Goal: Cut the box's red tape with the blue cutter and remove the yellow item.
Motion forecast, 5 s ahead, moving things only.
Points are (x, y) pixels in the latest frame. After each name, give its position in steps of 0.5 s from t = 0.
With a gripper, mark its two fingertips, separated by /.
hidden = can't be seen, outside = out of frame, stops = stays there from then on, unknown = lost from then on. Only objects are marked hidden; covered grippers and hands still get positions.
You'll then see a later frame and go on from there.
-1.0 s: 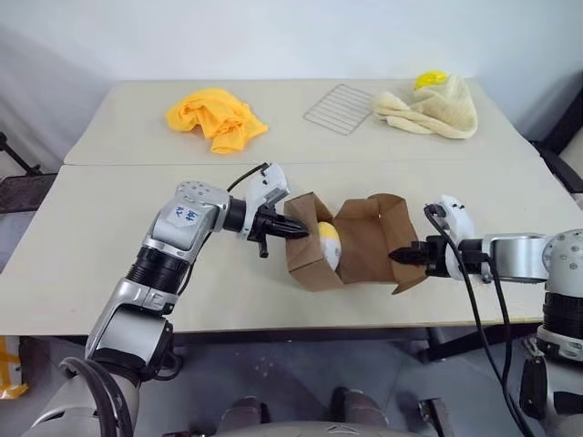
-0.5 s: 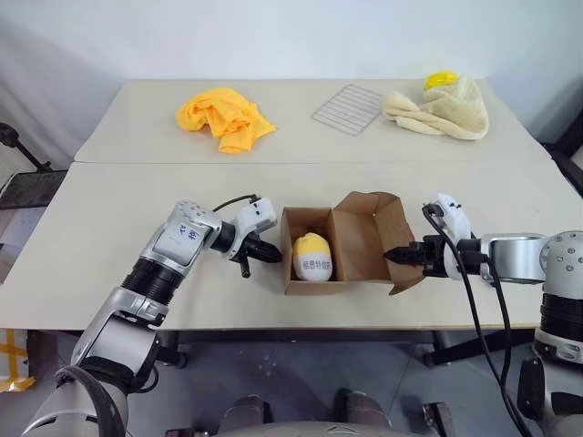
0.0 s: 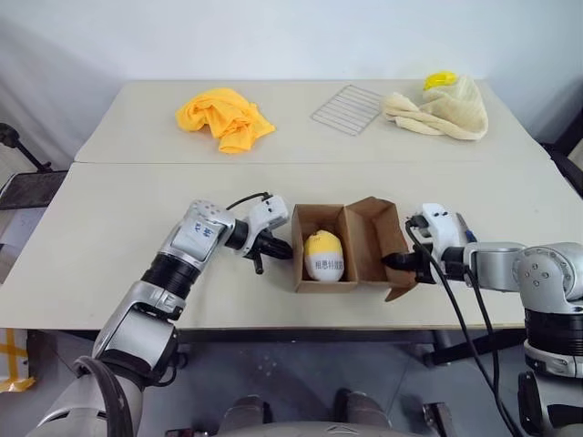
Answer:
brown cardboard box: (351, 248) (356, 245) (359, 234) (365, 231) (370, 231) (370, 231) (375, 238) stops
yellow and white plush capsule: (323, 256) (328, 254) (330, 250) (326, 249) (331, 249) (331, 249) (327, 252) (330, 239) (345, 172) (208, 188) (189, 195)
left gripper: (296, 256)/(294, 252) (298, 255)/(296, 250) (298, 254)/(296, 249) (291, 235)/(287, 227) (293, 197)/(282, 177) (352, 253)/(353, 219) (328, 272)/(335, 244) (341, 245)/(341, 228) (360, 166)/(353, 155) (223, 195)/(217, 176) (201, 192)/(198, 182)
right gripper: (381, 261)/(385, 258) (382, 256)/(386, 252) (378, 239)/(410, 221) (411, 220)/(442, 197) (441, 248)/(465, 205) (482, 295)/(507, 250) (487, 312)/(526, 271) (496, 300)/(535, 258) (507, 268)/(543, 221) (486, 221)/(504, 178) (460, 212)/(475, 171)

